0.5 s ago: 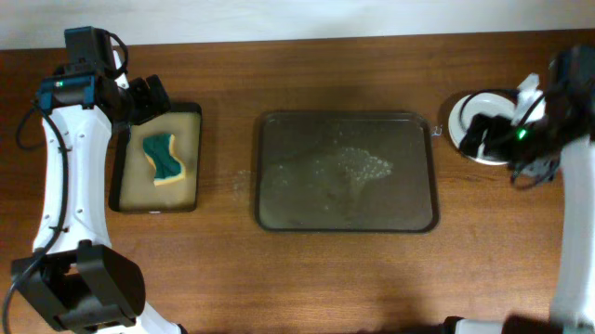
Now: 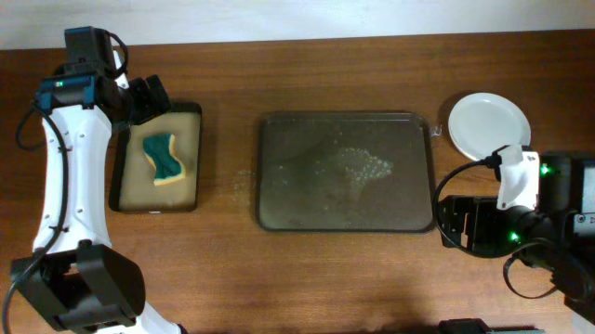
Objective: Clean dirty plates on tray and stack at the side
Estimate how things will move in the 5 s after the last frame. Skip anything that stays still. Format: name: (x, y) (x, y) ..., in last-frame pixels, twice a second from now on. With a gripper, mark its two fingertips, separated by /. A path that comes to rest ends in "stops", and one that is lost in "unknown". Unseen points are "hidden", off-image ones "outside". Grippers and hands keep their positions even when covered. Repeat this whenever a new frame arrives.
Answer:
robot's left gripper: (122, 123)/(166, 102) (122, 123)/(166, 102) (122, 123)/(166, 102) (122, 123)/(166, 102) (122, 123)/(166, 102) (122, 124)/(166, 103) (132, 166)/(176, 145) (142, 201)/(188, 194) (146, 216)/(193, 207) stops
robot's right gripper: (434, 211)/(491, 210) (437, 213)/(493, 208) (419, 202)/(470, 193) (411, 200)/(459, 192) (410, 204)/(457, 198) stops

